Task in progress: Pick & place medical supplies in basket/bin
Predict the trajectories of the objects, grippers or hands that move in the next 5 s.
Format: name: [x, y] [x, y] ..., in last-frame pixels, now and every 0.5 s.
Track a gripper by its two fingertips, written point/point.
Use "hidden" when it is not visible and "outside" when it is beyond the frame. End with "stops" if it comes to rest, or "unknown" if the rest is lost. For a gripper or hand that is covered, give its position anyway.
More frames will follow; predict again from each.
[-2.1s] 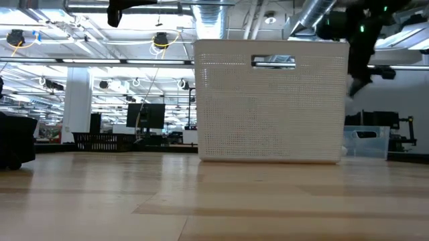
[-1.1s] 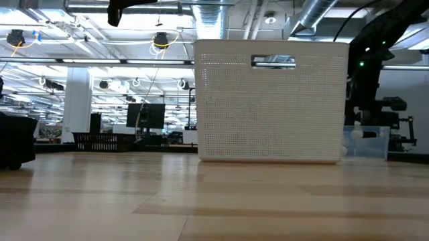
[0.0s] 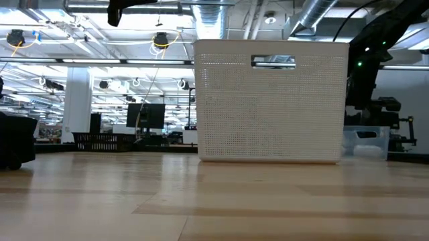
robot's left gripper: [158, 1]/outside [158, 1]/outside [158, 2]/outside outside outside [112, 5]/[111, 4] [102, 34]/[102, 34] [105, 47]/[105, 47] [108, 57]/[108, 57] [110, 65]/[110, 65] [110, 68]/[110, 68]
robot's right gripper: [341, 130]/[358, 130] [335, 112]/[348, 115] [313, 58]/[320, 66] outside/[300, 3] outside outside outside outside outside outside outside

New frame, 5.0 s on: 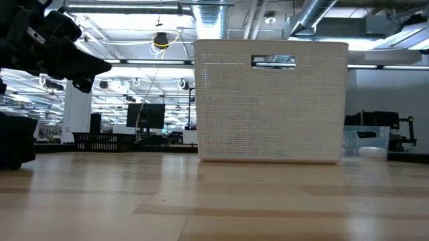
large white perforated basket: [271, 101] [271, 101] [271, 101] [271, 101] [268, 101] [263, 101] stops
robot's right gripper: outside outside outside [357, 22]/[351, 32] [346, 37]/[341, 46] [341, 44]/[336, 52] [359, 13]/[350, 24] [368, 33]/[359, 44] [359, 61]/[352, 69] [347, 69]/[342, 74] [342, 71]/[338, 75]

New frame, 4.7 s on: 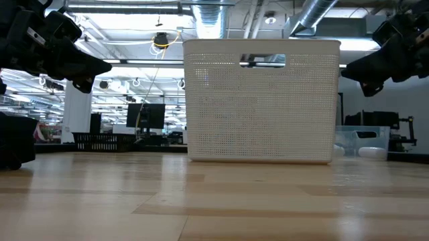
robot's right gripper: [347, 69]/[342, 74] [340, 66]/[336, 71] [338, 59]/[334, 64] stops

